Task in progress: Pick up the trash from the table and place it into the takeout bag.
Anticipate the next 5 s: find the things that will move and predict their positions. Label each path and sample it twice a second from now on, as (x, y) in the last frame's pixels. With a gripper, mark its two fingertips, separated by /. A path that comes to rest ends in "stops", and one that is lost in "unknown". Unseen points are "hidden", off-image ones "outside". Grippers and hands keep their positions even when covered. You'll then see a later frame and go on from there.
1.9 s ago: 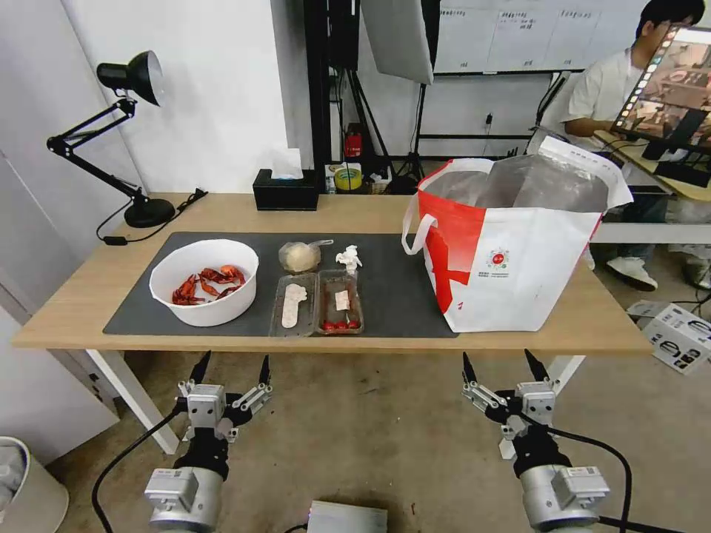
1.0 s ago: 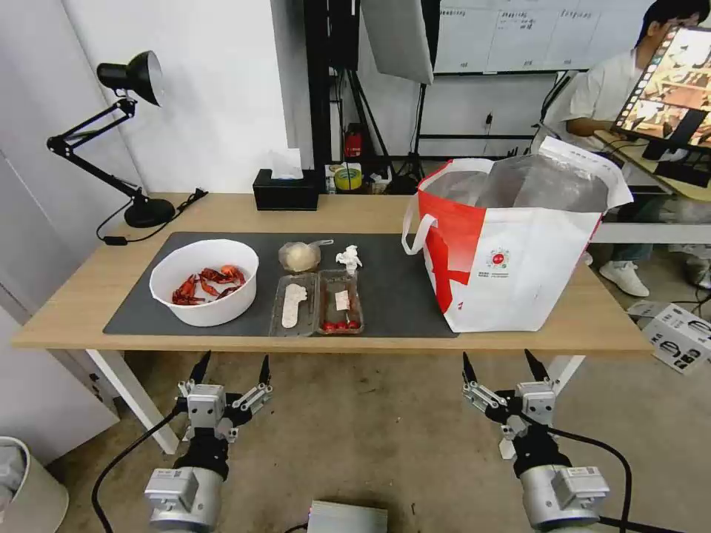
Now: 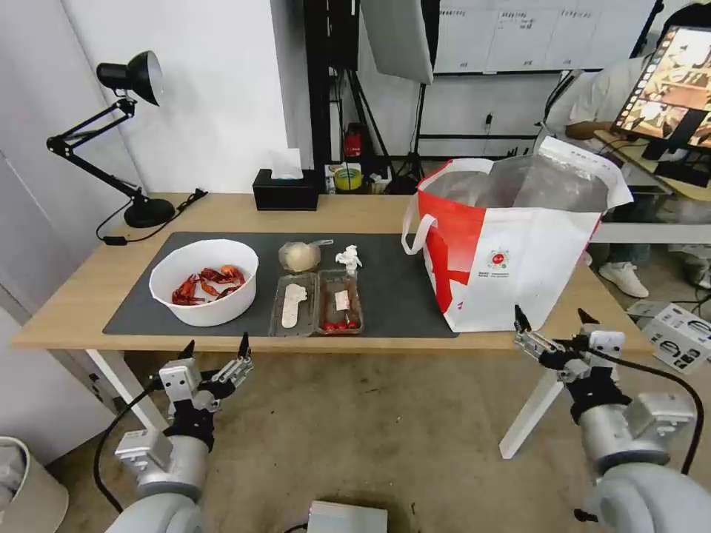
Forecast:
clear plastic clamshell box: (318, 303) (318, 303) (318, 303) (318, 303) (318, 303) (318, 303) (317, 303) (317, 300) (320, 297) (328, 297) (337, 298)
robot's left gripper: (190, 344)/(246, 334) (197, 344)/(253, 337) (249, 366)/(295, 353) (300, 359)/(329, 333) (316, 354)/(337, 324) (304, 347)/(325, 318) (298, 341)/(318, 312) (288, 332)/(309, 303) (286, 317)/(309, 289) (298, 308)/(321, 281) (317, 312)/(342, 286)

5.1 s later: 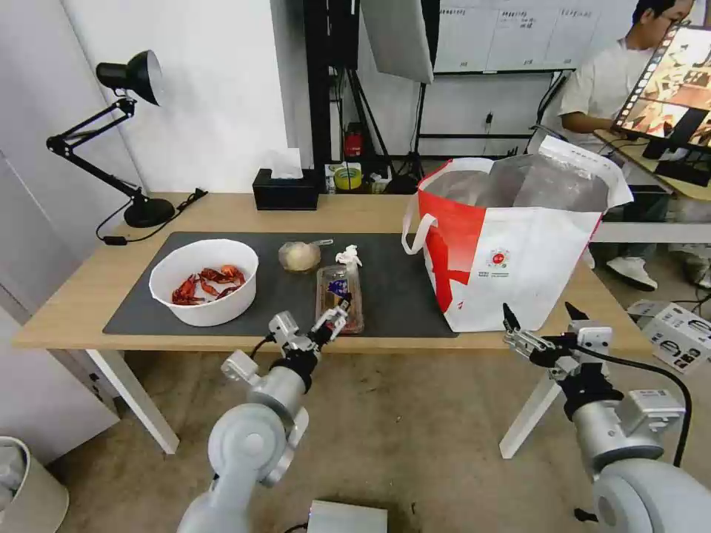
robot's left gripper: (322, 316)/(347, 291) (339, 323)/(360, 303) (336, 321)/(353, 307) (337, 319)/(347, 311) (337, 314)/(337, 314) stops
robot's right gripper: (568, 307)/(506, 307) (563, 296)/(503, 298) (517, 290)/(468, 289) (477, 284)/(441, 283) (439, 281)/(412, 278) (402, 286)/(397, 285) (376, 298)/(376, 298) (380, 300)/(362, 298) (381, 299)/(347, 293) (371, 297)/(338, 291) (356, 298)/(337, 295)

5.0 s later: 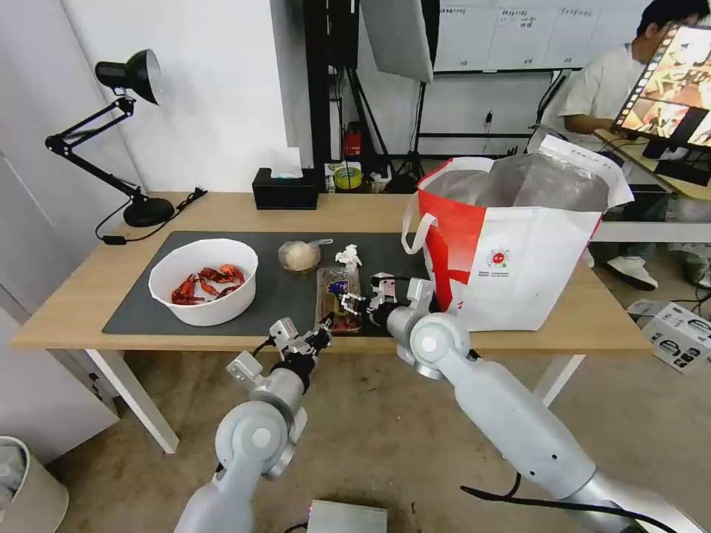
clear plastic clamshell box: (339, 301) (339, 301) (339, 301) (340, 301) (343, 293) (345, 284) (344, 247) (377, 208) (420, 169) (471, 139) (520, 153)
robot's left gripper: (333, 314)/(333, 314) (333, 315)/(333, 315) (333, 315)/(333, 315) (331, 317)/(332, 317) (329, 319)/(329, 319) (320, 316)/(320, 316) (273, 322)/(289, 312) (233, 331)/(272, 321) (204, 325)/(252, 323) (197, 325)/(248, 326) (203, 328)/(254, 328)
robot's right gripper: (356, 298)/(337, 295) (348, 298)/(344, 298) (346, 299)/(346, 299) (346, 298)/(346, 298) (345, 293)/(345, 293) (350, 275)/(350, 275) (347, 247)/(347, 247) (363, 172)/(362, 172) (413, 125)/(413, 125) (493, 122)/(492, 122) (544, 142)/(544, 142)

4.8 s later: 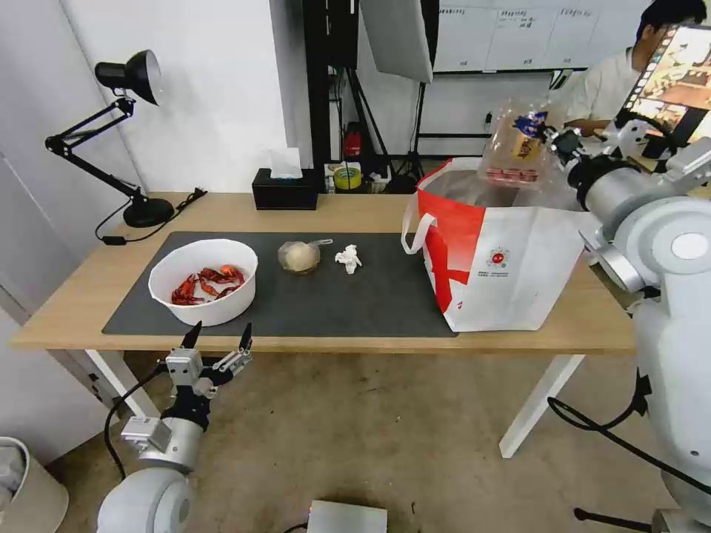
clear plastic clamshell box: (520, 143) (520, 169) (510, 183) hidden hidden hidden hidden hidden hidden hidden hidden
robot's left gripper: (199, 325)/(250, 325) (206, 330)/(257, 332) (209, 333)/(260, 335) (210, 334)/(261, 336) (209, 332)/(260, 333) (206, 336)/(257, 338) (204, 340)/(256, 343) (202, 345)/(254, 346) (199, 348)/(251, 349) stops
robot's right gripper: (541, 127)/(541, 127) (540, 159)/(540, 159) (531, 170)/(530, 169) (539, 176)/(524, 152) (490, 145)/(460, 114) (498, 213)/(443, 226) (530, 294)/(470, 307) (507, 349)/(452, 358) (496, 364)/(444, 372) (473, 342)/(424, 349) (439, 306)/(395, 311)

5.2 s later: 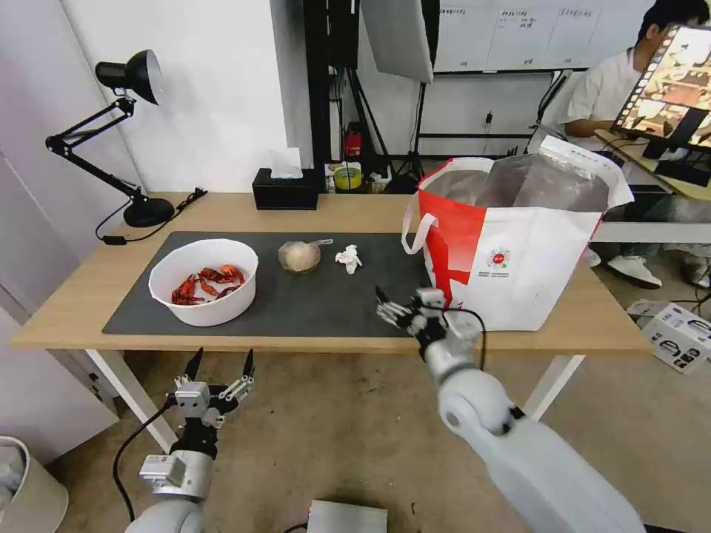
crumpled white tissue: (349, 259) (349, 259) (349, 259) (349, 259) (350, 259) (353, 259) (351, 251) (345, 199) (391, 141) (475, 151) (503, 175)
robot's right gripper: (417, 283)/(374, 287) (388, 255)/(348, 257) (375, 253)/(337, 255) (365, 256)/(330, 258) (356, 255)/(337, 257) (351, 259)/(351, 259) (353, 260)/(353, 260) (333, 215)/(333, 215) (384, 136)/(384, 136) (471, 151)/(471, 151) (503, 174)/(496, 172)

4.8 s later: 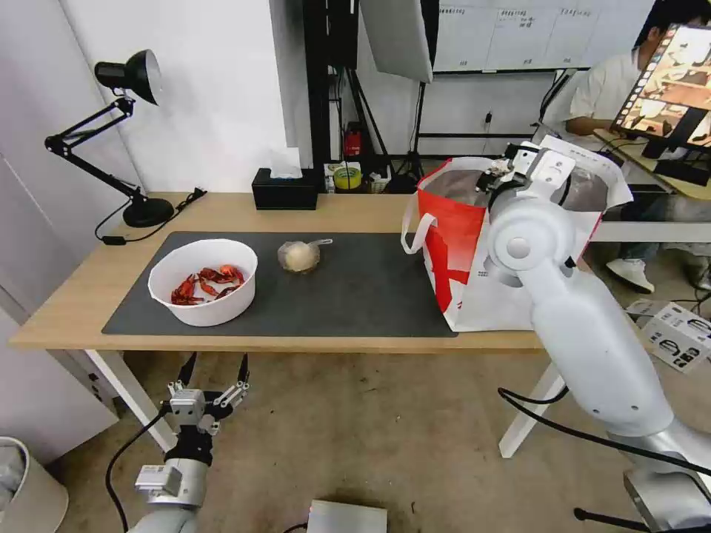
robot's right gripper: (499, 171)/(498, 171) (511, 182)/(487, 172) (520, 181)/(473, 161) (462, 124)/(414, 112) (458, 208)/(403, 226) (519, 296)/(459, 306) (515, 338)/(457, 346) (505, 358)/(450, 362) (471, 320)/(420, 326) (400, 273)/(358, 281) (357, 249)/(317, 255)

